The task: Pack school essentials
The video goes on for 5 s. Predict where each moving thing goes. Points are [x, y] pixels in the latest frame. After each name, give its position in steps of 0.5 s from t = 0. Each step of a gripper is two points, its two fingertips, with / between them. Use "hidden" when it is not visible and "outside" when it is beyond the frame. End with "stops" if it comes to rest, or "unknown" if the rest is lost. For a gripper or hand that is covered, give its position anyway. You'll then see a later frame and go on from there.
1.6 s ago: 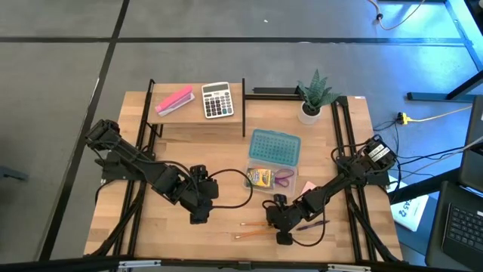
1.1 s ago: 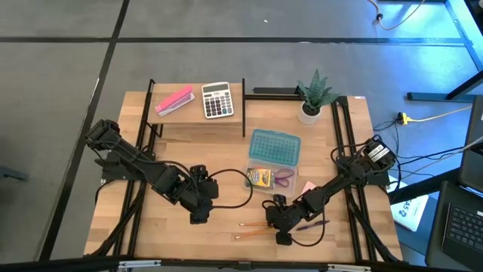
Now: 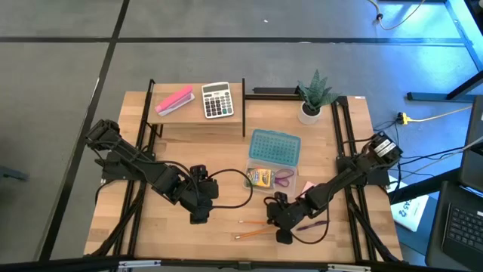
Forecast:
orange pencil: [259, 223] [265, 211] [265, 211] [265, 211] [265, 211] [265, 211] [265, 211] [265, 211] [264, 210] [266, 208] [269, 191]
robot's right gripper: [268, 223]/[268, 222] [271, 205]/[271, 205] [277, 202]/[277, 202] [279, 205]/[279, 205] [281, 211]/[281, 207] [275, 215]/[274, 209] [275, 215]/[274, 210] [274, 211]/[273, 210] [273, 211]/[273, 210] [275, 210]/[275, 209] [278, 194]/[278, 193]

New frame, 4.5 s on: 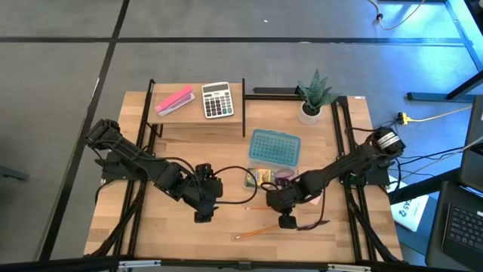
orange pencil: [266, 208] [269, 191] stops
robot's right gripper: [275, 210]/[275, 209] [278, 194]/[278, 193] [276, 186]/[276, 185] [277, 188]/[277, 188] [277, 190]/[278, 189] [279, 220]/[279, 220] [276, 230]/[275, 227] [271, 234]/[268, 227] [270, 234]/[267, 228] [269, 232]/[267, 227] [268, 230]/[267, 230]

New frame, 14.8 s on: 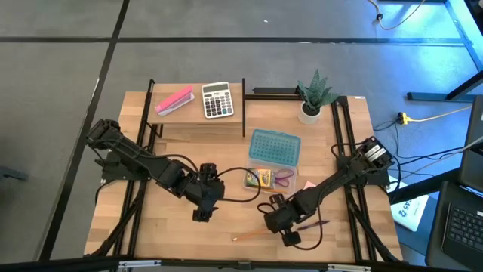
orange pencil: [253, 234] [253, 224] [259, 205] [259, 204] [257, 205] stops
robot's right gripper: [276, 226]/[276, 226] [277, 218]/[277, 218] [279, 200]/[279, 200] [280, 194]/[280, 194] [278, 204]/[278, 204] [277, 209]/[277, 209] [276, 211]/[276, 211] [264, 206]/[264, 202] [255, 208]/[253, 202] [252, 206]/[251, 199] [252, 204]/[251, 201]

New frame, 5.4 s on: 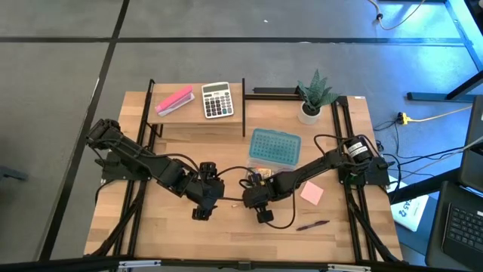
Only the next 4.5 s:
orange pencil: [253, 206] [253, 206] [256, 206] [258, 206] [259, 206] [260, 206] [261, 206] [261, 206] [262, 200] [264, 188]
robot's right gripper: [251, 202]/[251, 202] [251, 203]/[251, 202] [255, 205]/[254, 203] [259, 207]/[258, 205] [259, 207]/[258, 205] [260, 207]/[259, 205] [260, 206]/[260, 205] [260, 207]/[259, 205] [262, 205]/[261, 202] [263, 191]/[263, 189]

